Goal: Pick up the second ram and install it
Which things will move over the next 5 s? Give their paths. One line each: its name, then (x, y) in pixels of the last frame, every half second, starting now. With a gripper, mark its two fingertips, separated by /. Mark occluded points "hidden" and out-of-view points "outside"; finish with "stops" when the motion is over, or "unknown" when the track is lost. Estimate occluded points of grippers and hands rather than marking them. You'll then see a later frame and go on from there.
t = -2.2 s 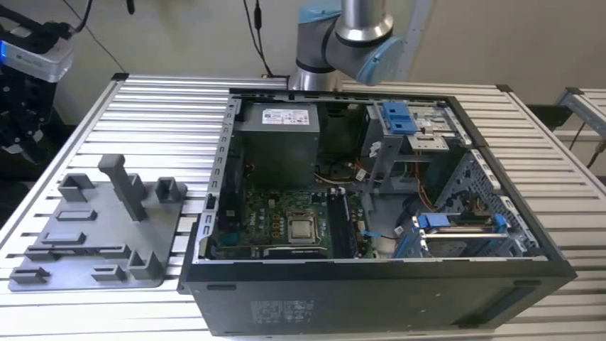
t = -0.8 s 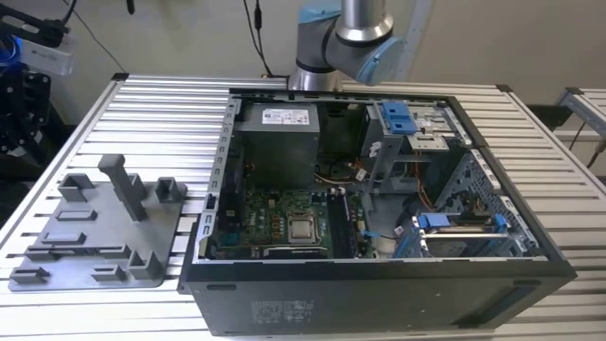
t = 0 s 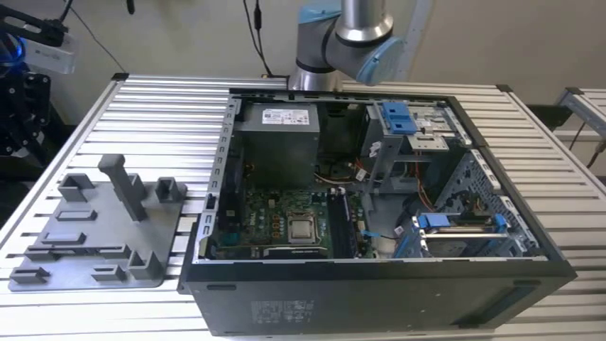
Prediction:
gripper: (40, 163)/(40, 163) (40, 163)/(40, 163) (45, 157)/(34, 169) (46, 157)/(34, 169) (46, 157)/(34, 169) (47, 158)/(35, 171) (47, 158)/(35, 171) (49, 156)/(32, 173) (49, 157)/(33, 174) (50, 159)/(34, 176) (52, 161)/(36, 178)

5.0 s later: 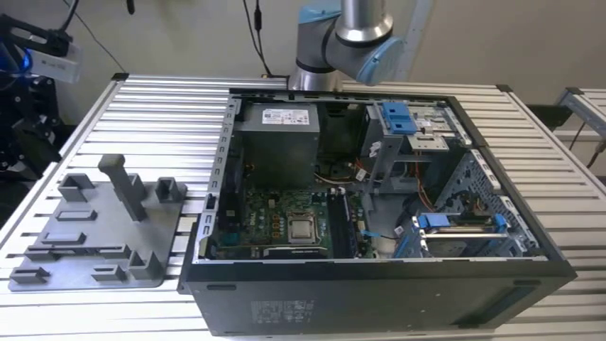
gripper: (52, 161)/(36, 178) (53, 162)/(37, 179) (54, 164)/(38, 181) (54, 165)/(39, 182) (55, 166)/(40, 183) (57, 168)/(41, 185) (58, 170)/(43, 187) (60, 173)/(45, 189) (61, 175)/(47, 191) (63, 177)/(48, 194) (64, 179)/(50, 196)

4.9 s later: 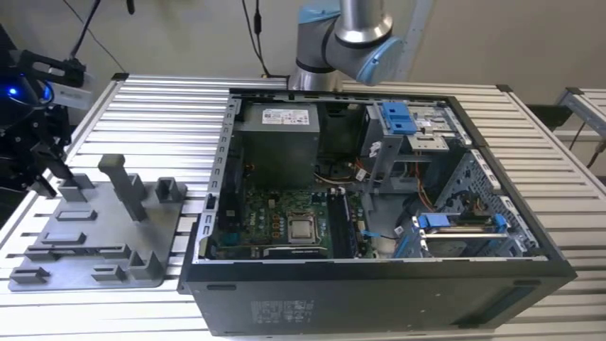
gripper: (64, 179)/(50, 195) (65, 181)/(51, 197) (66, 182)/(53, 199) (67, 183)/(53, 200) (67, 184)/(54, 200) (68, 185)/(55, 202) (70, 188)/(57, 205) (71, 193)/(58, 210) (71, 198)/(59, 215) (70, 204)/(58, 222) (70, 208)/(58, 226)

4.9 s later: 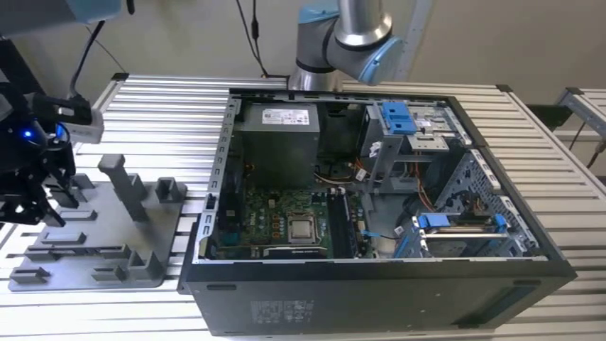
gripper: (70, 208)/(58, 225) (70, 209)/(58, 226) (70, 209)/(58, 226) (70, 210)/(59, 227) (71, 212)/(60, 229) (73, 213)/(62, 231) (74, 215)/(63, 233) (75, 216)/(64, 234) (75, 217)/(64, 234) (76, 219)/(66, 236) (78, 222)/(67, 239)

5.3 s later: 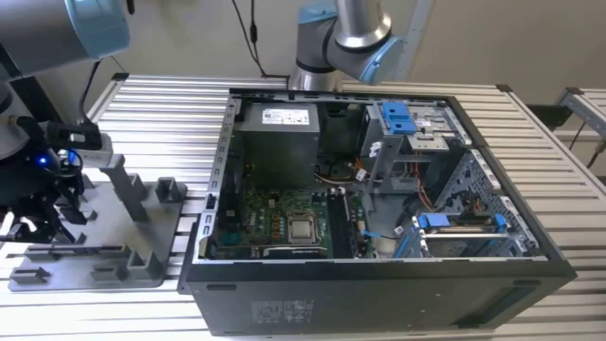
gripper: (78, 224)/(68, 242) (80, 228)/(69, 246) (80, 230)/(70, 247) (80, 230)/(70, 247) (81, 231)/(71, 249) (82, 232)/(73, 250) (83, 233)/(73, 250) (83, 233)/(73, 251) (83, 234)/(74, 251) stops

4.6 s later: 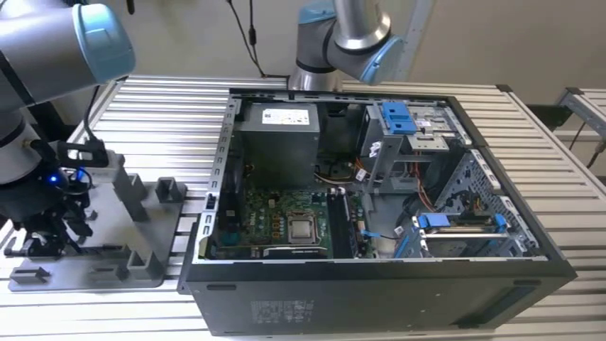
gripper: (85, 236)/(75, 253) (84, 238)/(76, 255) (83, 240)/(75, 257) (82, 241)/(75, 259) (82, 242)/(76, 260) (82, 242)/(76, 260) (82, 245)/(77, 257) (80, 250)/(79, 253) stops

